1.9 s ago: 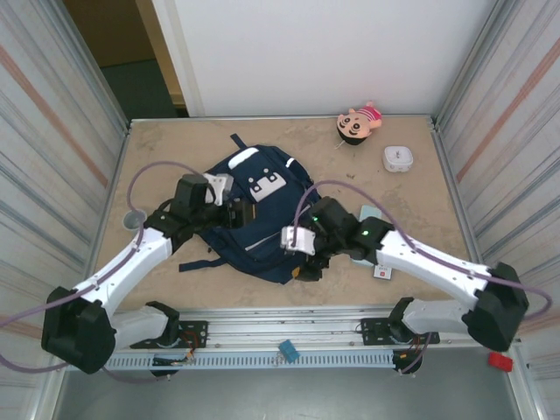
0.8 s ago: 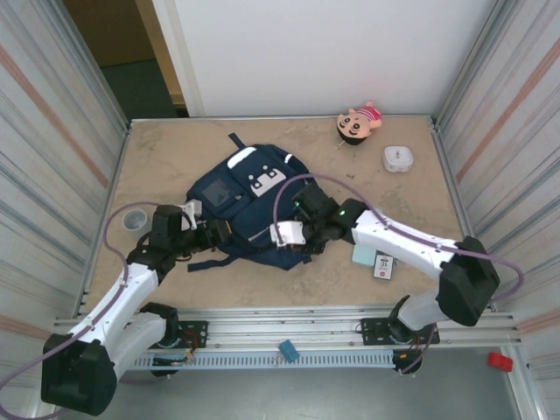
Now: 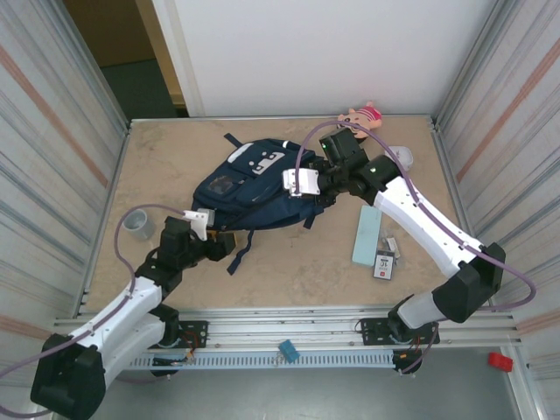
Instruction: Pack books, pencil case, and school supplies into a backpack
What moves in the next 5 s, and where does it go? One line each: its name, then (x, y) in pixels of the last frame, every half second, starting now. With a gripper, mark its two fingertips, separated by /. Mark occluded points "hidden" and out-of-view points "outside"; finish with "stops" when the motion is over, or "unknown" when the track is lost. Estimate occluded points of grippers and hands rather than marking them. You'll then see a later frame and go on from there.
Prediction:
navy blue backpack: (261, 186) (261, 186) (259, 187) (257, 188) (251, 192) (255, 193) (263, 198) stops
robot's left gripper: (221, 230)/(234, 233) (224, 227)/(236, 231) (235, 227)/(236, 227) (252, 235)/(253, 236) (264, 237)/(265, 238) (242, 225)/(243, 225) (246, 248)/(248, 248) (251, 248)/(252, 249) (262, 254)/(263, 255) (261, 258)/(263, 259) (260, 260)/(262, 261)
robot's right gripper: (299, 185)/(299, 184) (299, 183)/(299, 182) (300, 183)/(300, 182) (297, 189)/(297, 188) (296, 189)/(296, 188) (287, 221)/(287, 221) (278, 249)/(282, 233) (276, 253)/(277, 250) (274, 251)/(276, 246) (289, 251)/(296, 236) (292, 246)/(292, 245)

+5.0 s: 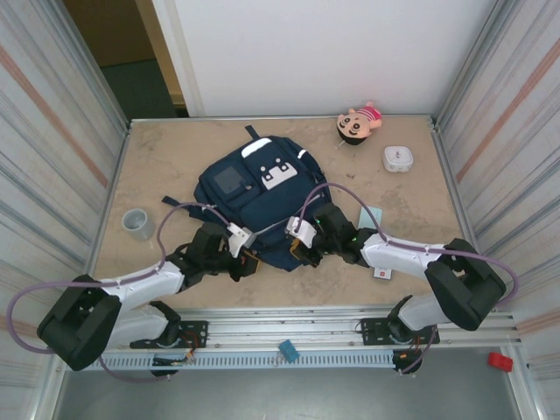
navy blue backpack: (264, 199) (264, 201) (264, 201) (264, 201) (265, 200) (265, 199) (265, 199) (259, 203) (254, 205) stops
robot's left gripper: (260, 260)/(262, 261) (276, 259)/(277, 260) (275, 261)/(278, 264) (278, 264)/(279, 265) (284, 261)/(287, 264) (270, 237)/(279, 263) (252, 236)/(256, 255) (269, 250)/(269, 250) stops
robot's right gripper: (292, 246)/(292, 245) (283, 244)/(284, 244) (291, 245)/(298, 232) (294, 248)/(296, 244) (291, 245)/(292, 245) (303, 228)/(312, 217) (309, 229)/(319, 229) (311, 222)/(320, 226) (313, 210)/(324, 211) (283, 240)/(295, 237) (284, 241)/(293, 238)

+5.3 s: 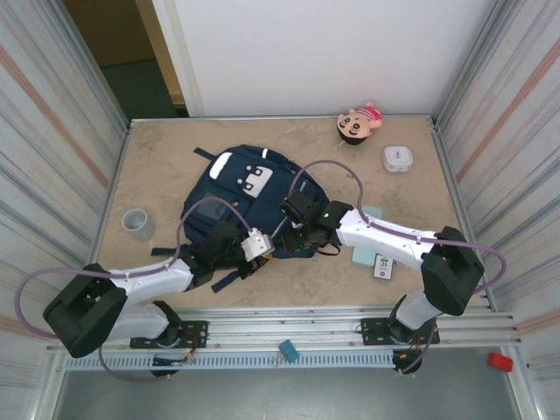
robot's left gripper: (272, 252)/(273, 252) (272, 253)/(272, 253) (272, 252)/(272, 253) (271, 253)/(272, 254) (267, 247)/(272, 257) (243, 237)/(259, 232) (225, 257)/(239, 244) (210, 242)/(223, 228) (211, 210)/(224, 197) (213, 234)/(222, 221) (226, 246)/(228, 242)
robot's right gripper: (289, 240)/(296, 238) (289, 241)/(292, 240) (294, 238)/(297, 238) (296, 240)/(298, 240) (314, 234)/(315, 234) (309, 236)/(310, 236) (302, 242)/(303, 241) (282, 257)/(282, 256) (254, 256)/(255, 256) stops

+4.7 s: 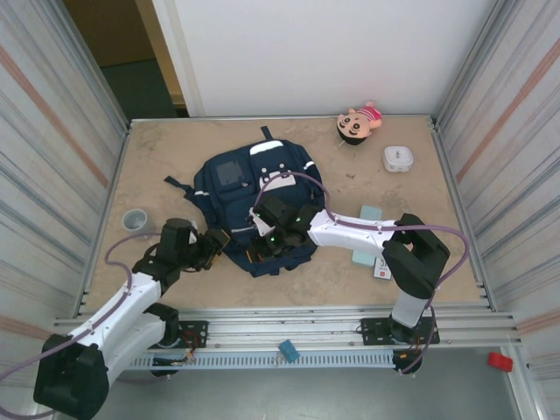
navy blue backpack: (261, 206) (256, 205) (252, 204) (251, 202) (250, 202) (251, 201) (255, 208) (253, 211) (247, 215) (251, 220) (253, 223)
robot's left gripper: (220, 248)/(228, 236) (227, 243)/(227, 243) (214, 237)/(215, 236) (205, 221)/(220, 212) (258, 224)/(272, 240) (266, 232)/(266, 232) (258, 233)/(259, 234) (255, 235)/(255, 236) (252, 242)/(252, 243) (259, 239)/(260, 264) (254, 232)/(258, 261)
robot's right gripper: (250, 256)/(251, 256) (254, 255)/(254, 255) (287, 239)/(288, 239) (287, 235)/(287, 235) (283, 233)/(283, 233) (290, 224)/(291, 224) (320, 201)/(320, 201) (317, 196)/(318, 196) (314, 195)/(314, 195) (331, 193)/(343, 198) (323, 204)/(335, 206)

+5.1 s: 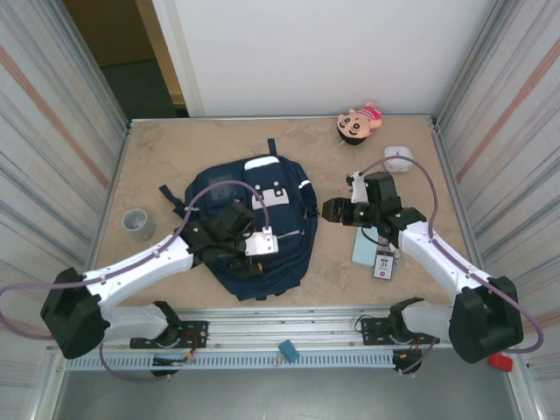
navy blue backpack: (253, 224) (253, 224) (251, 220) (250, 229) (249, 236) stops
robot's left gripper: (256, 233)/(260, 261) (271, 223)/(278, 252) (281, 235)/(281, 236) (260, 236)/(260, 237) (258, 243)/(258, 244) (254, 243)/(254, 244) (254, 241)/(254, 242) (254, 239)/(254, 240) (254, 238)/(254, 239) (251, 233)/(251, 234) (252, 232)/(252, 233)
robot's right gripper: (323, 207)/(335, 209) (321, 207)/(334, 208) (322, 206)/(335, 208) (316, 209)/(328, 205) (290, 221)/(299, 216) (296, 234)/(300, 231) (298, 232)/(306, 225) (296, 237)/(303, 229) (300, 227)/(300, 227) (296, 233)/(304, 222) (293, 226)/(295, 223)

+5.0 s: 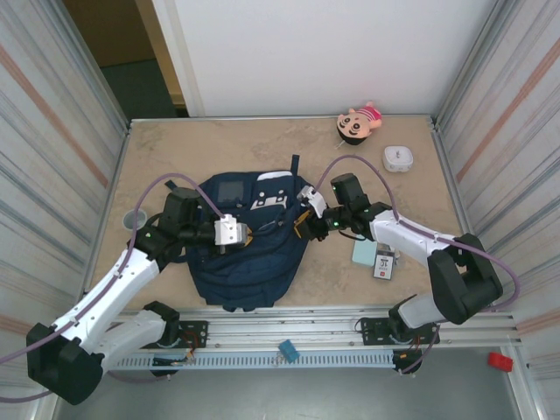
navy blue backpack: (248, 234) (255, 230) (260, 224) stops
robot's left gripper: (252, 232)/(252, 233) (253, 228)/(253, 229) (261, 217)/(261, 218) (263, 210)/(264, 211) (265, 220)/(266, 221) (267, 224)/(267, 224) (265, 224)/(266, 225) (262, 222)/(263, 223) (263, 222)/(264, 223) (265, 225)/(266, 230) (248, 221)/(259, 226)
robot's right gripper: (293, 227)/(295, 223) (298, 222)/(299, 222) (299, 229)/(300, 229) (284, 236)/(285, 236) (303, 222)/(312, 226) (294, 208)/(301, 218) (286, 208)/(294, 221) (286, 207)/(294, 222) (285, 207)/(293, 223) (282, 209)/(284, 212) (277, 207)/(278, 210)

